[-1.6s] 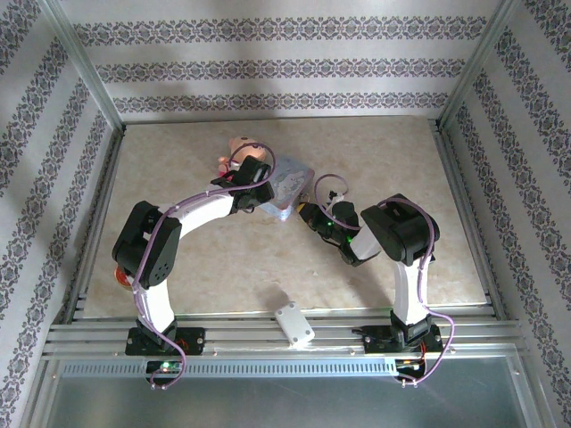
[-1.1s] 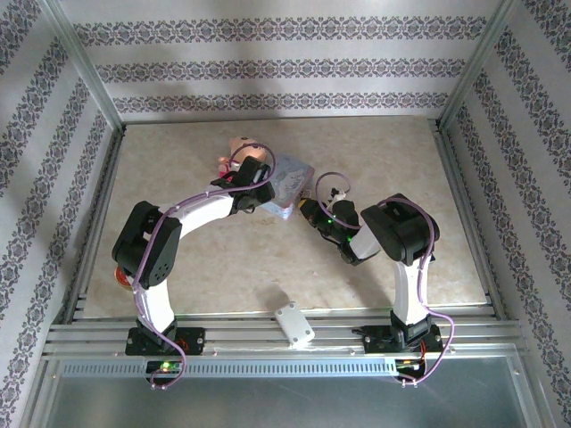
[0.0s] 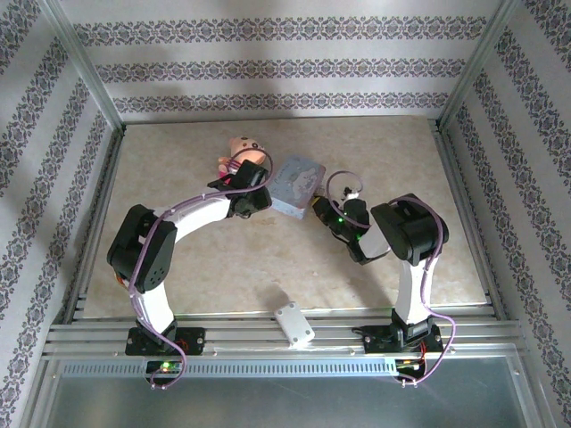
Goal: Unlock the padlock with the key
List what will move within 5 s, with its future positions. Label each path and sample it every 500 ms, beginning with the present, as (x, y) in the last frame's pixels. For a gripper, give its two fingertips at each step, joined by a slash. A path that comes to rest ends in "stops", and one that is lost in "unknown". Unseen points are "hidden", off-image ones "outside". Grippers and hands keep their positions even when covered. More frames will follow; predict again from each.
light blue tin box: (295, 186) (298, 184) (301, 182) (301, 182) (301, 181) (300, 179) (300, 181) (301, 183) (310, 191) (312, 197) (315, 204)
robot's left gripper: (251, 206)/(264, 201) (236, 199)/(265, 192) (263, 180)/(292, 180) (262, 182)/(289, 184) (261, 184)/(285, 186) (261, 183)/(284, 186) (260, 183)/(284, 186) (259, 184)/(282, 187) (255, 188)/(279, 191) (242, 201)/(266, 205) (247, 189)/(279, 190)
robot's right gripper: (315, 201)/(316, 202) (315, 200)/(316, 201) (317, 201)/(317, 202) (321, 196)/(321, 197) (321, 196)/(321, 197) (319, 191)/(320, 191) (323, 194)/(324, 195) (328, 200)/(329, 201) (331, 211)/(332, 211) (336, 232)/(337, 233) (336, 234)/(337, 234)

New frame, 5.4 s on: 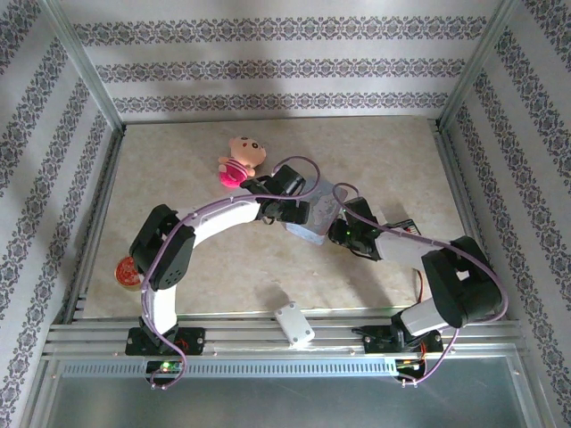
light blue tin box: (317, 210) (315, 208) (313, 206) (311, 204) (291, 196) stops
robot's left gripper: (270, 210)/(300, 216) (271, 208)/(301, 214) (270, 206)/(300, 212) (263, 198)/(291, 205) (233, 182)/(262, 184) (197, 195)/(229, 189) (150, 216)/(182, 204) (142, 220)/(175, 210) (156, 212)/(188, 208) (171, 211)/(202, 213) (172, 193)/(201, 196)
robot's right gripper: (333, 233)/(339, 235) (338, 233)/(338, 233) (351, 228)/(351, 228) (345, 230)/(345, 230) (335, 235)/(335, 235) (330, 229)/(336, 231) (345, 217)/(360, 221) (362, 206)/(394, 211) (373, 206)/(406, 208) (377, 203)/(411, 204) (375, 200)/(406, 201)

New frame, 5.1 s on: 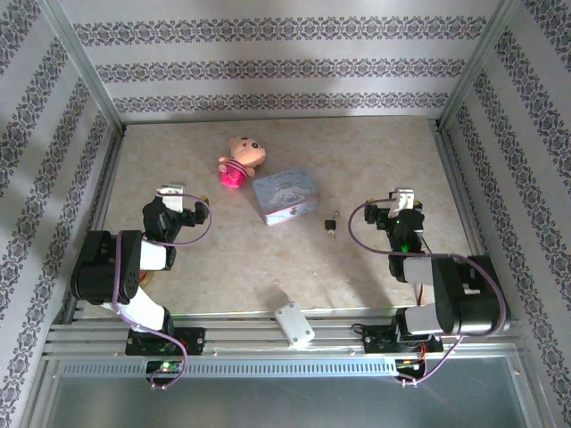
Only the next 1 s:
robot's right gripper: (374, 200)/(405, 201) (373, 191)/(403, 193) (365, 193)/(394, 191)

